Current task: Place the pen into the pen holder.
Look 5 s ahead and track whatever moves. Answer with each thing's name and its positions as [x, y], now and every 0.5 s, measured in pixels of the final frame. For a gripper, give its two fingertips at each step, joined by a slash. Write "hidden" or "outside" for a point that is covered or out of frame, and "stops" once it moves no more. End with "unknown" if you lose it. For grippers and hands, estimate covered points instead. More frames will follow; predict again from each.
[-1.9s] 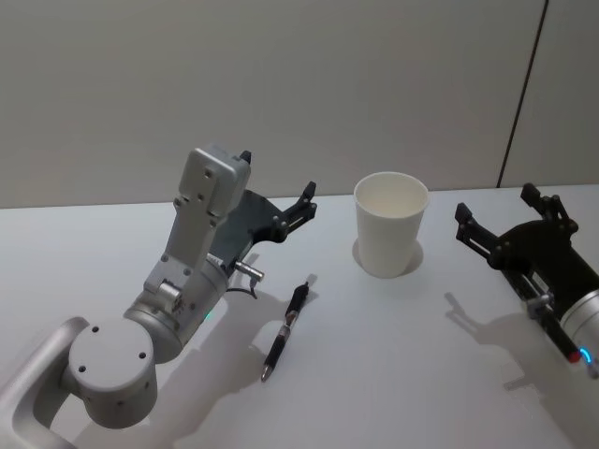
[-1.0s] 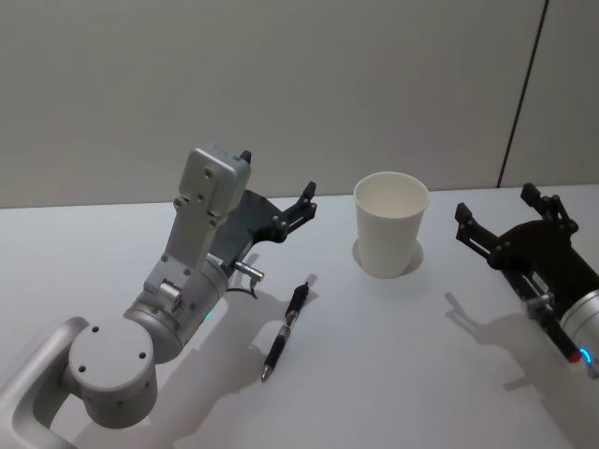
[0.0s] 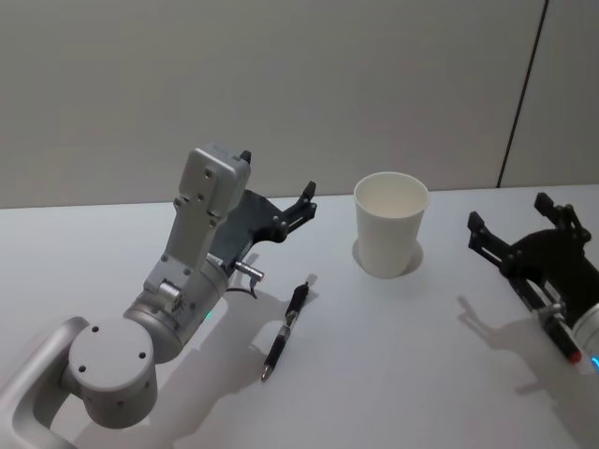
robot's right gripper: [474, 217]/[539, 198] [511, 235]/[580, 221] [538, 256]/outside [526, 273]/[595, 262] [515, 293]/[582, 285] [513, 305]/[579, 299] [510, 307]/[575, 301] [514, 307]/[566, 302] [517, 305]/[562, 301] [532, 297]/[549, 296] [535, 295]/[547, 294]

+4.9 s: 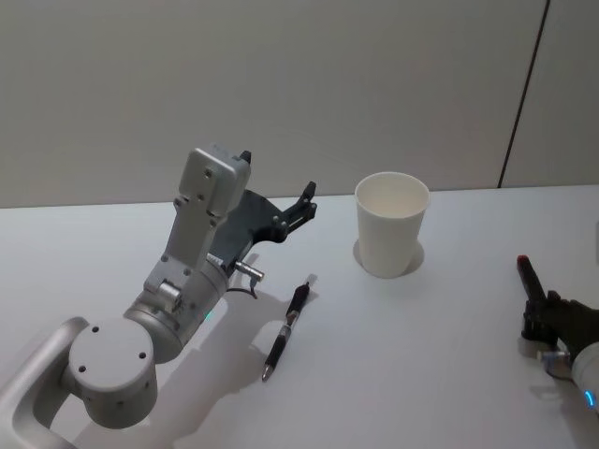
black marker with red ends: [541, 309] [535, 294] [514, 246] [470, 200] [426, 154] [400, 134] [386, 132] [372, 133] [361, 138] [365, 156] hidden
robot's right gripper: [534, 295]/[547, 295] [529, 281]/[541, 280] [509, 236]/[521, 234] [461, 178]/[473, 174] [413, 138]/[425, 133] [394, 128]/[405, 122] [384, 127]/[395, 121] [362, 129]/[373, 123] [355, 136]/[365, 130] [352, 141]/[369, 130] [339, 149]/[380, 122]

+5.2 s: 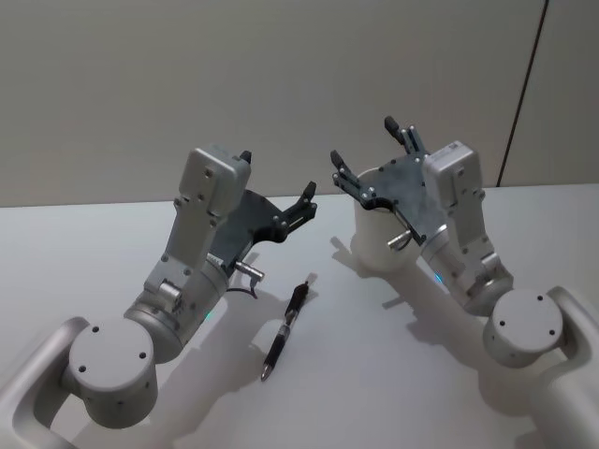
robot's left gripper: [248, 158]/[308, 188] [248, 158]/[308, 188] [248, 158]/[308, 188] [248, 158]/[308, 188] [248, 158]/[308, 188] [248, 158]/[308, 188] [249, 161]/[309, 191] [236, 192]/[296, 222] [229, 235]/[291, 263] [236, 271]/[299, 298] [240, 299]/[302, 325]
robot's right gripper: [334, 153]/[386, 120] [350, 144]/[407, 111] [381, 144]/[442, 117] [417, 163]/[479, 139] [451, 192]/[514, 172] [460, 208]/[524, 188] stops

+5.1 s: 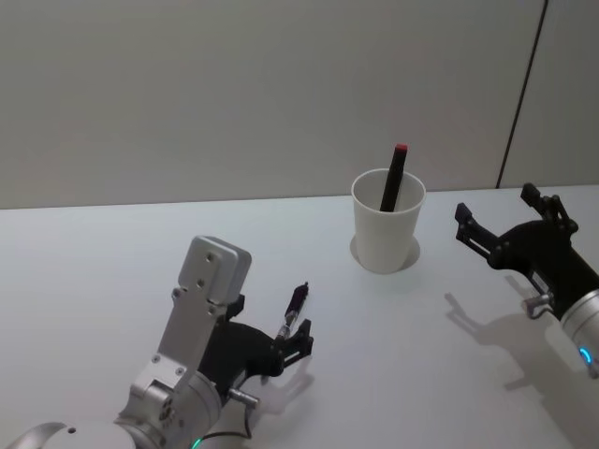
black and silver ballpoint pen: [285, 331] [285, 331] [285, 331] [285, 331] [285, 331] [285, 331] [288, 332] [292, 332] [291, 322] [286, 285] [293, 229]
robot's left gripper: [243, 304]/[304, 330] [255, 318]/[314, 346] [256, 325]/[315, 352] [258, 326]/[316, 353] [258, 329]/[316, 356] [261, 332]/[312, 355] [273, 339]/[297, 349] [280, 344]/[288, 347] [279, 339]/[287, 343] [273, 300]/[282, 302] [274, 236]/[283, 238]

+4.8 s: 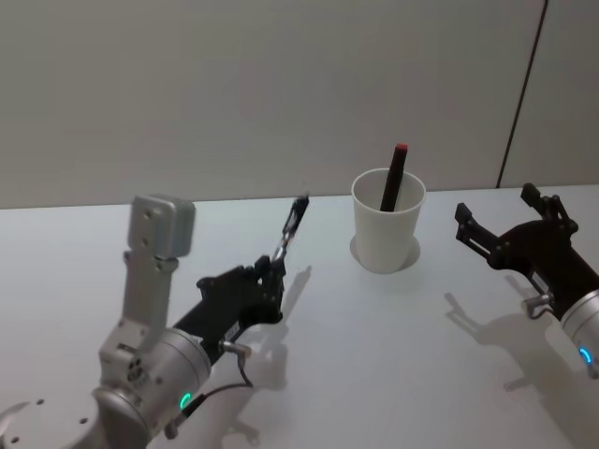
black and silver ballpoint pen: [282, 251] [310, 197] [345, 167] [381, 176] [392, 185] [397, 197] [400, 209] [400, 216] stops
robot's left gripper: [270, 265]/[279, 267] [289, 202]/[298, 204] [333, 191]/[341, 193] [363, 205]/[370, 208] [371, 211]/[378, 214] [380, 222]/[386, 225] [379, 234]/[386, 236] [383, 239]/[390, 241] stops
robot's right gripper: [460, 208]/[524, 187] [460, 208]/[524, 187] [460, 208]/[524, 187] [460, 208]/[524, 187] [460, 208]/[524, 187] [460, 208]/[524, 187] [460, 208]/[524, 187] [460, 208]/[524, 187] [451, 210]/[512, 189] [452, 223]/[505, 209] [460, 236]/[502, 233]

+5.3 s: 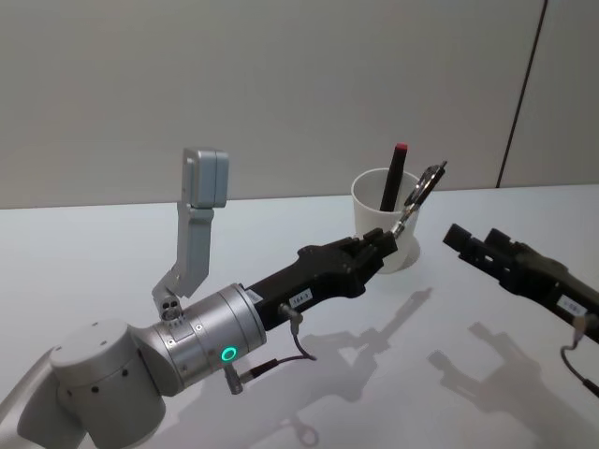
robot's right gripper: [451, 231]/[490, 233] [429, 222]/[467, 229] [409, 215]/[449, 228] [386, 212]/[426, 229] [372, 206]/[411, 227] [363, 199]/[402, 221] [365, 197]/[402, 220] [369, 201]/[405, 223] [367, 197]/[402, 220] [370, 197]/[400, 216] [380, 203]/[392, 211]

